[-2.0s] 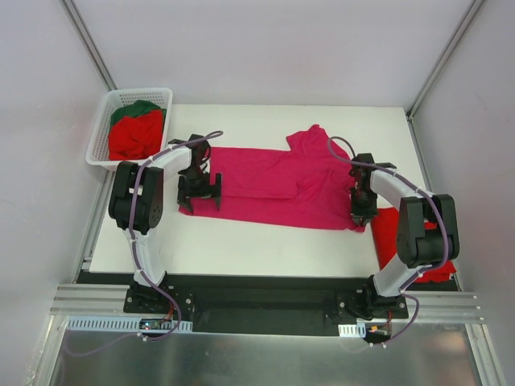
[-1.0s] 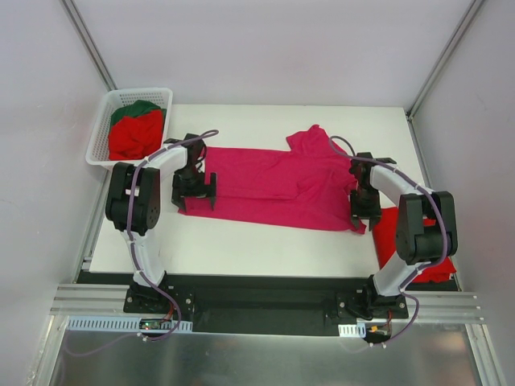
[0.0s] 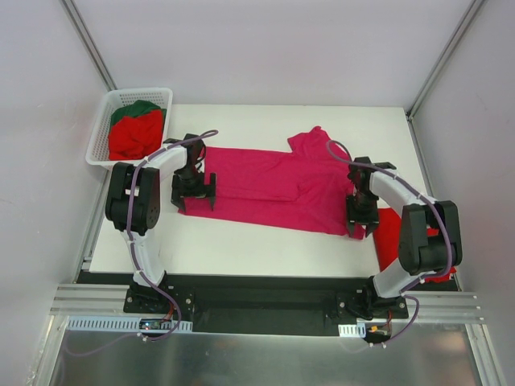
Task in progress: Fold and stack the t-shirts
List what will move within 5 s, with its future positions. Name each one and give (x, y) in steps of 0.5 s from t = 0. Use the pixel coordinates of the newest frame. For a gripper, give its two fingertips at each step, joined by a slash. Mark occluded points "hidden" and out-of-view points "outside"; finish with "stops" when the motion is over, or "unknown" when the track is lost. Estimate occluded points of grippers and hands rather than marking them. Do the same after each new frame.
robot's left gripper: (186, 211)/(212, 210) (186, 211)/(212, 210) (186, 211)/(212, 210) (186, 211)/(212, 210) (186, 211)/(212, 210) (182, 211)/(208, 209) (182, 210)/(209, 207) (201, 183)/(226, 179) (203, 194)/(228, 190) (200, 198)/(226, 195) (198, 199)/(224, 197)
robot's right gripper: (353, 234)/(365, 235) (363, 228)/(376, 229) (361, 234)/(368, 234) (363, 231)/(364, 231) (369, 227)/(369, 227) (375, 231)/(375, 231) (369, 222)/(390, 222) (361, 211)/(367, 211) (359, 218)/(365, 219) (361, 223)/(361, 223) (366, 219)/(366, 219)

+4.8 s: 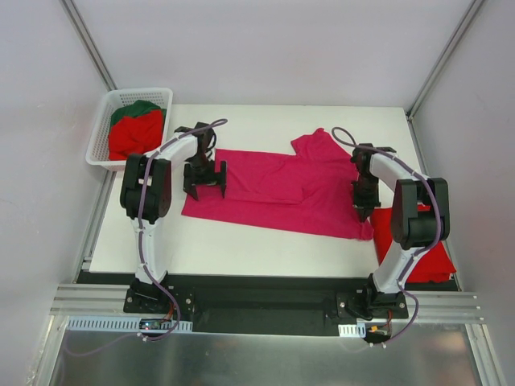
robot's left gripper: (198, 199)/(224, 197) (198, 199)/(224, 197) (198, 200)/(223, 198) (196, 191)/(222, 190) (195, 177)/(221, 177) (184, 201)/(211, 196) (181, 189)/(208, 187) (181, 198)/(208, 201) (181, 197)/(207, 201) (183, 189)/(209, 193) (190, 187)/(216, 191)
robot's right gripper: (363, 220)/(363, 220) (372, 220)/(376, 220) (354, 193)/(382, 197) (324, 191)/(350, 192) (315, 201)/(341, 200) (287, 211)/(310, 200) (295, 212)/(317, 200) (312, 224)/(338, 218) (302, 230)/(327, 226) stops

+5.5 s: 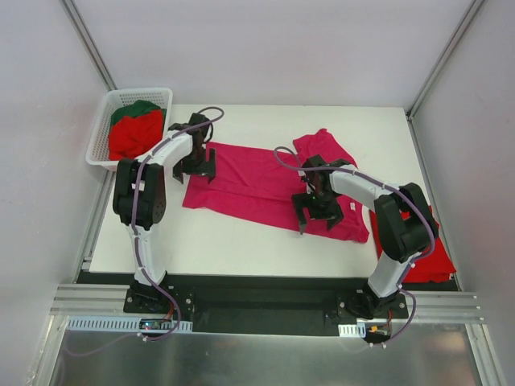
robot's left gripper: (183, 182)/(207, 183) (189, 180)/(205, 179) (190, 182)/(203, 181) (191, 186)/(198, 186) (192, 186)/(194, 186) (192, 183)/(193, 183) (191, 176)/(192, 176) (192, 173)/(194, 173) (192, 169)/(195, 169) (190, 181)/(195, 180) (193, 184)/(194, 184)

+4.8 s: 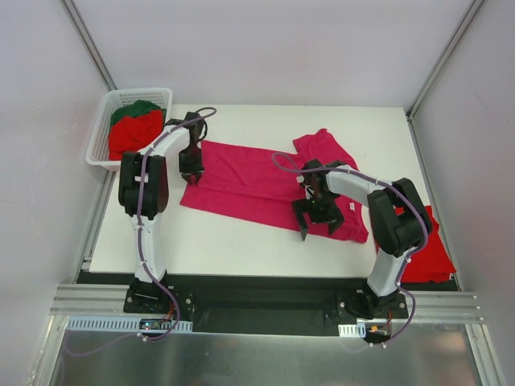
robot's left gripper: (191, 184)/(195, 184) (193, 183)/(194, 183) (193, 174)/(194, 174) (193, 165)/(195, 165) (192, 167)/(198, 167) (191, 175)/(217, 174) (202, 180)/(227, 178) (203, 178)/(228, 174) (192, 185)/(212, 170) (200, 179)/(217, 160) (201, 179)/(218, 160)
robot's right gripper: (304, 238)/(329, 234) (304, 239)/(329, 235) (304, 239)/(329, 235) (305, 240)/(330, 235) (305, 241)/(330, 236) (302, 230)/(327, 225) (287, 217)/(311, 210) (288, 224)/(312, 217) (291, 228)/(314, 220) (294, 234)/(318, 225) (294, 234)/(318, 226)

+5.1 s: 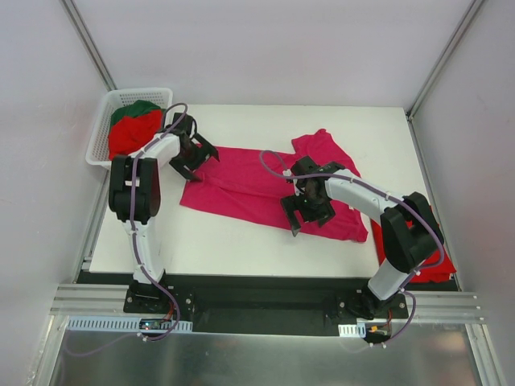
robot's left gripper: (201, 180)/(218, 161) (200, 182)/(217, 163) (201, 176)/(218, 157) (200, 179)/(218, 162) (200, 179)/(218, 161) (200, 182)/(218, 164) (201, 178)/(219, 160) (201, 179)/(219, 161) (202, 175)/(220, 158) (203, 170)/(221, 152) (204, 159)/(222, 142)

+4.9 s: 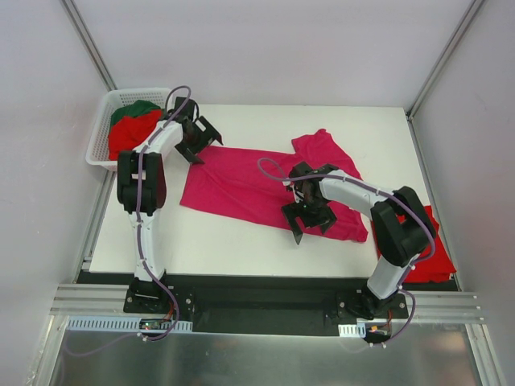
robot's left gripper: (204, 162)/(221, 144) (199, 166)/(219, 150) (196, 182)/(218, 172) (173, 182)/(199, 183) (173, 193)/(195, 196) (183, 198)/(194, 200) (185, 196)/(189, 197) (185, 196)/(186, 196) (185, 198)/(185, 198) (182, 200)/(183, 200) (179, 210)/(180, 210)

